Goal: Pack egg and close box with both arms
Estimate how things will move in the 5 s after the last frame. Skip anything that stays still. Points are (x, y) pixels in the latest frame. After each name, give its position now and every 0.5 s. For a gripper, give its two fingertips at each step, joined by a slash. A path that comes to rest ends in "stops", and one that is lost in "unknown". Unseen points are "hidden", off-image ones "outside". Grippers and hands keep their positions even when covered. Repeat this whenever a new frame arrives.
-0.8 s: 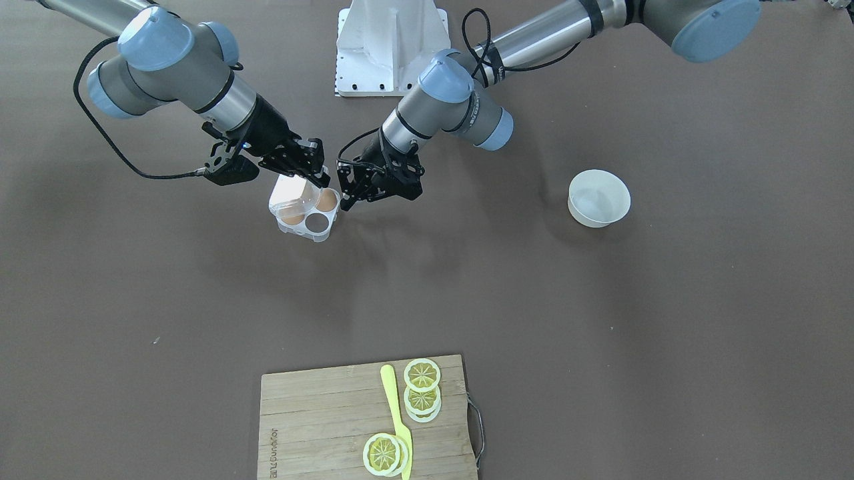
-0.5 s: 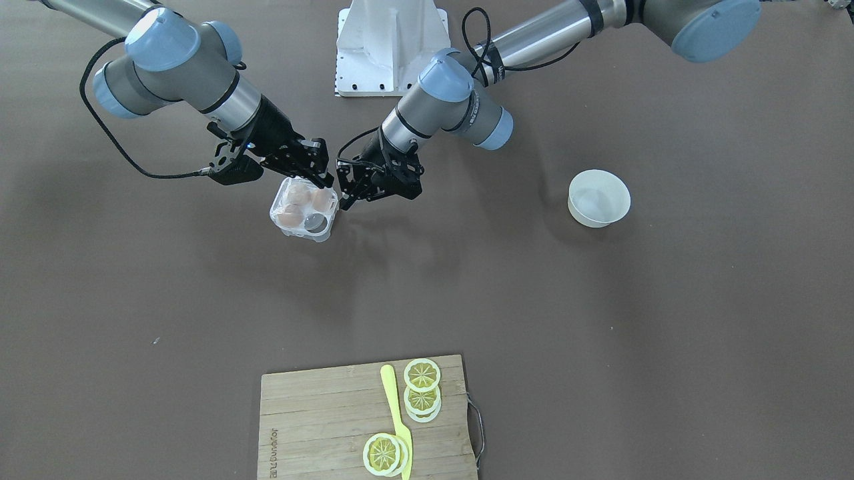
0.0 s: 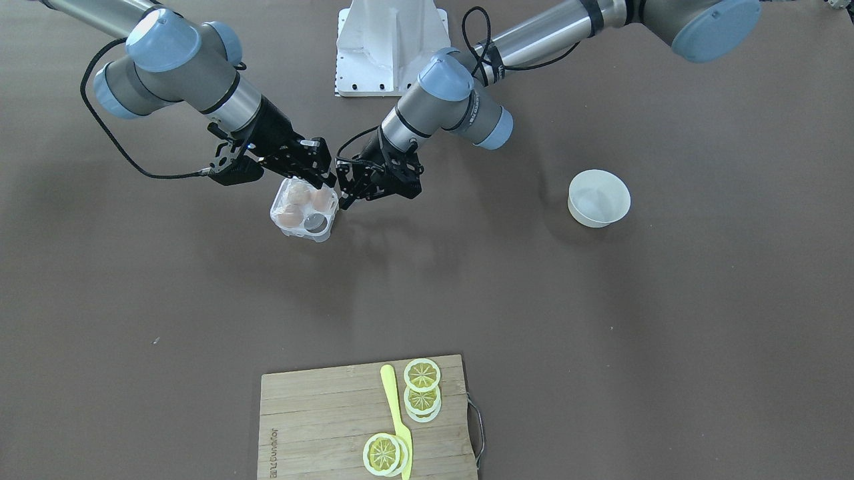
robot's left gripper: (341, 208)/(341, 208) (352, 215)/(351, 215) (413, 240)/(380, 225) (481, 220)/(434, 207) (634, 188)/(581, 177) (846, 186)/(787, 173) outside outside stops
robot's right gripper: (334, 187)/(323, 188) (345, 183)/(315, 187) (354, 179)/(314, 183) (304, 177)/(257, 175) (182, 200)/(122, 195) (33, 192)/outside outside outside stops

